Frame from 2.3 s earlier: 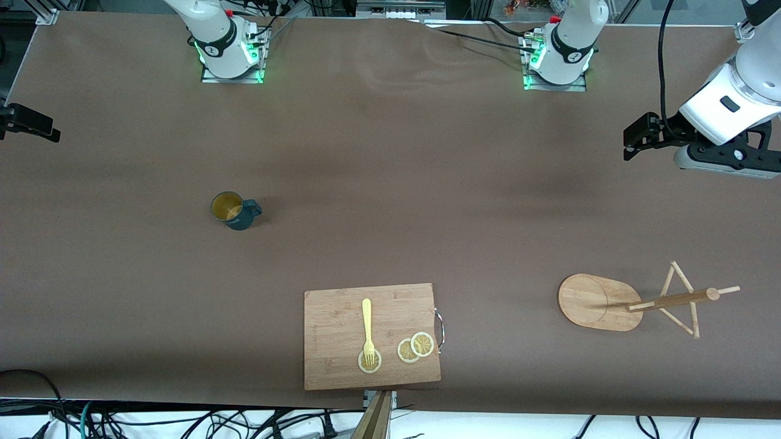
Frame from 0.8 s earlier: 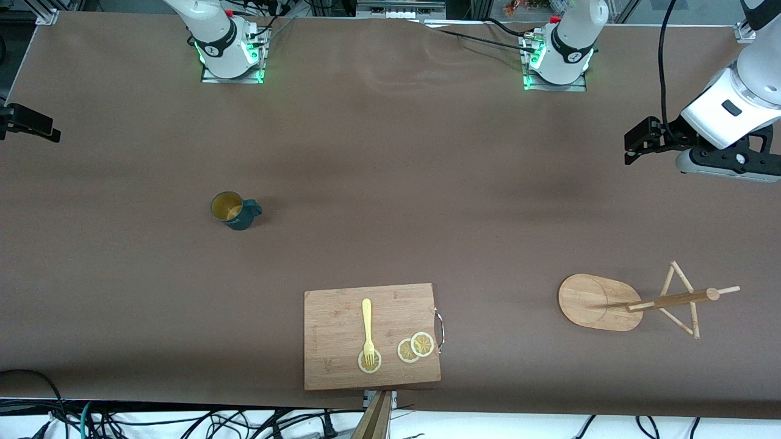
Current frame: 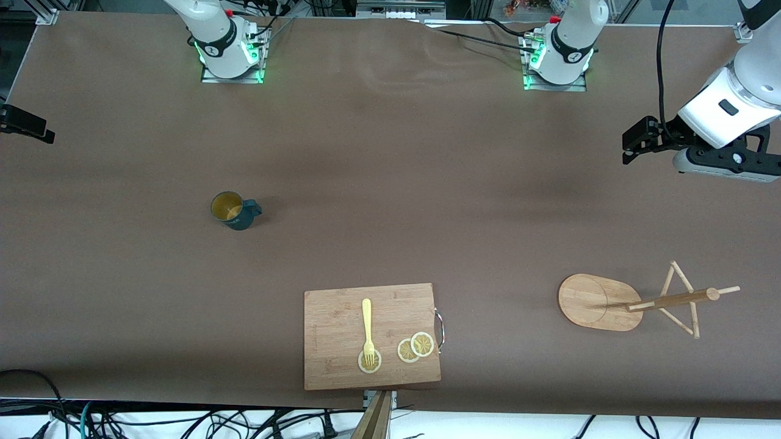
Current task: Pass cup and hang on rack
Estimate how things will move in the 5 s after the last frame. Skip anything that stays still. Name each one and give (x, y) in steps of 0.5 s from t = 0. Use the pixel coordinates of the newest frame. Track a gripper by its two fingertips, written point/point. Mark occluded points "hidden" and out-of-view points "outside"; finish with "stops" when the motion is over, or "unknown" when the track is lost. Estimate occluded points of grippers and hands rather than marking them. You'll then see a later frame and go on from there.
robot's right gripper: (1, 135)/(51, 138) (3, 138)/(53, 141) (24, 149)/(71, 150) (45, 159)/(90, 159) (87, 183)/(131, 183) (134, 198)/(173, 201) (164, 203)/(201, 207) (183, 206)/(217, 209) (192, 205)/(225, 208) stops

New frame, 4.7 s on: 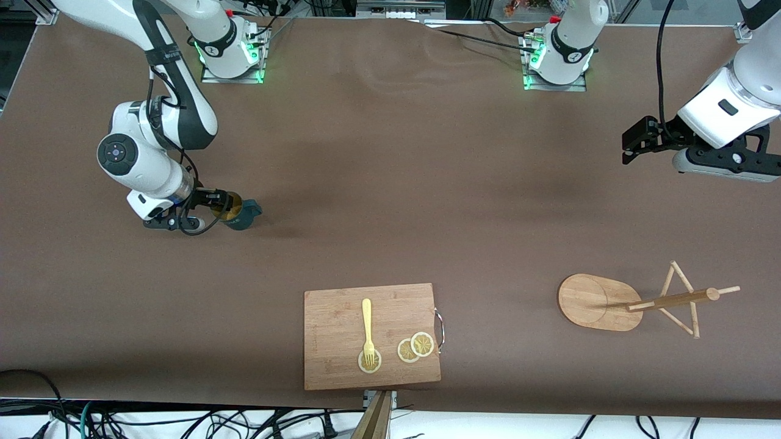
teal mug with yellow interior: (234, 211) (234, 211) (234, 211) (234, 213) (271, 219) (318, 223) (394, 221) (442, 199) (461, 187) stops
robot's left gripper: (625, 159)/(676, 167) (625, 159)/(676, 167) (625, 159)/(676, 167) (625, 159)/(676, 167) (629, 163)/(679, 170) (642, 169)/(690, 175) (639, 157)/(684, 174) (679, 153)/(721, 174) (700, 146)/(729, 175) (708, 153)/(724, 186) (708, 158)/(716, 191)
robot's right gripper: (194, 207)/(226, 208) (195, 208)/(227, 208) (209, 210)/(218, 210) (212, 212)/(213, 212) (230, 218)/(231, 218) (295, 222)/(296, 222) (375, 215)/(377, 216) (428, 194)/(429, 194) (445, 180)/(446, 180) (451, 177)/(452, 177) (444, 178)/(458, 181)

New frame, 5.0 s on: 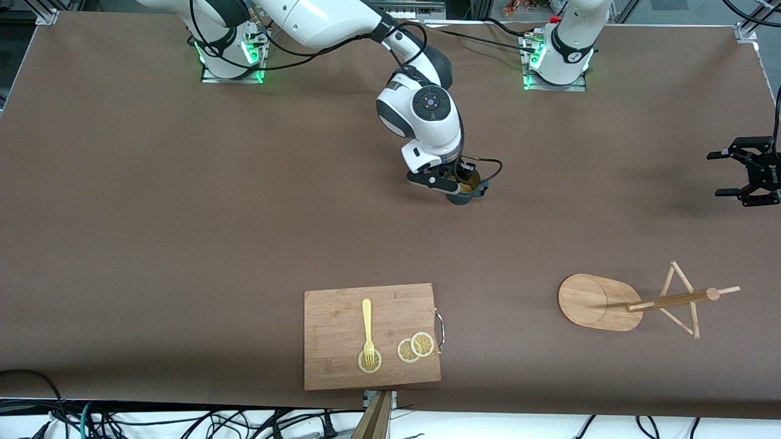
teal mug with yellow interior: (465, 185) (465, 185) (465, 185) (465, 185) (465, 185) (465, 185) (465, 185) (465, 185) (476, 188) (490, 191) (515, 191)
robot's left gripper: (708, 158)/(715, 191) (695, 163)/(696, 198) (664, 155)/(660, 189) (616, 155)/(609, 188) (570, 163)/(567, 195) (526, 170)/(524, 202) (493, 175)/(493, 205) (479, 174)/(479, 203) (475, 185)/(475, 192) (487, 192)/(487, 199) (529, 187)/(529, 195)
robot's right gripper: (443, 178)/(459, 181) (415, 182)/(450, 191) (351, 209)/(390, 211) (259, 228)/(301, 223) (164, 232)/(209, 224) (64, 209)/(114, 202) outside/(41, 158) outside/(29, 136) outside/(49, 137) outside/(56, 139) outside/(57, 139)

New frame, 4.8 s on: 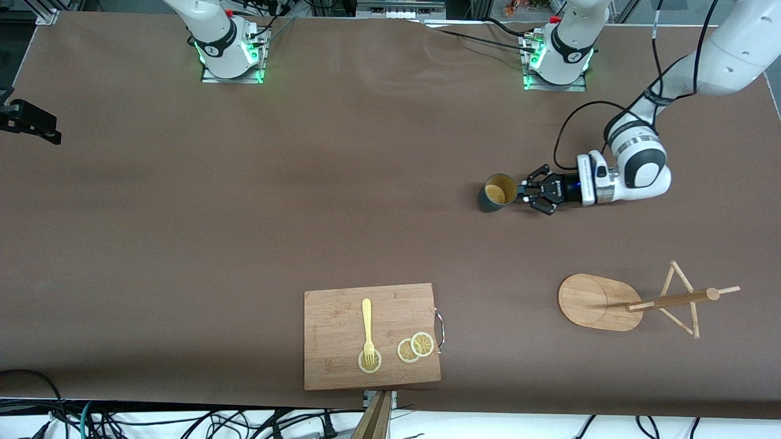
teal mug with yellow interior: (499, 193) (540, 188) (551, 176) (582, 177) (619, 188) (650, 222) (659, 248) (664, 263) (666, 272) stops
robot's left gripper: (512, 191)/(512, 198) (555, 182)/(555, 190) (566, 171)/(565, 177) (599, 172)/(594, 176) (637, 182)/(631, 183) (670, 211)/(662, 212) (677, 239)/(670, 239) (685, 262)/(677, 261) (692, 266)/(676, 263) (716, 256)/(687, 248) (713, 223)/(717, 218)

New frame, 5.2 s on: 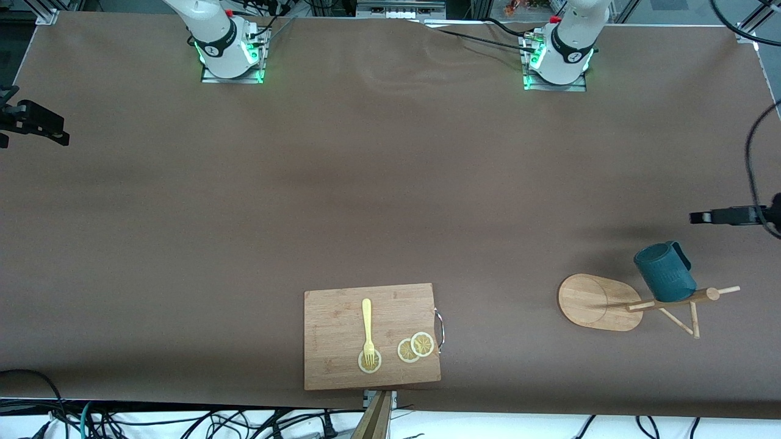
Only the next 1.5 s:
robot's left gripper: (691, 217)/(712, 216) (585, 175)/(634, 182) (583, 167)/(632, 178) (618, 160)/(668, 168)

